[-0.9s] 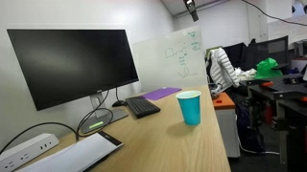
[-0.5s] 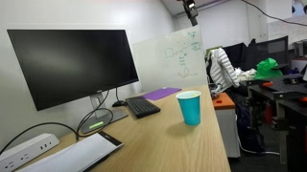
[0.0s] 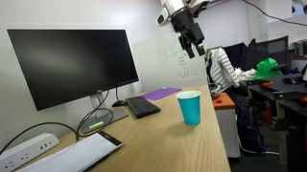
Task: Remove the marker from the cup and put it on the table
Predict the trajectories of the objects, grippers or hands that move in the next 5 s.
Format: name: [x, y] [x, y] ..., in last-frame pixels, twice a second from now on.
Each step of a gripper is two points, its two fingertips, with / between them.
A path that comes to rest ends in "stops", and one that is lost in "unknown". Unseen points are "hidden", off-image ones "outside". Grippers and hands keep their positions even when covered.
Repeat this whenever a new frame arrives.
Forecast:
gripper: [192, 58]/[202, 55] [196, 79]/[202, 79] [192, 86]/[195, 87] [188, 93]/[193, 94] [187, 98]/[193, 100] [189, 100]/[194, 102] [191, 101]/[192, 102] [191, 99]/[192, 99] [192, 99]/[196, 101] stops

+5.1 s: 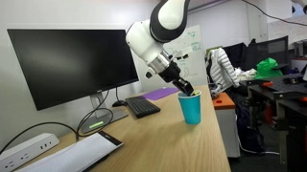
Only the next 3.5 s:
yellow highlighter marker: [192, 106] [191, 93] [186, 75] [180, 73] [172, 106] [165, 135] [160, 145] [156, 155]
gripper: [193, 98]/[195, 99] [194, 86]/[196, 87] [188, 68]/[191, 68] [183, 64]/[186, 63] [181, 99]/[185, 100] [171, 130]/[174, 133] [162, 141]/[166, 150] [170, 106]/[175, 115]

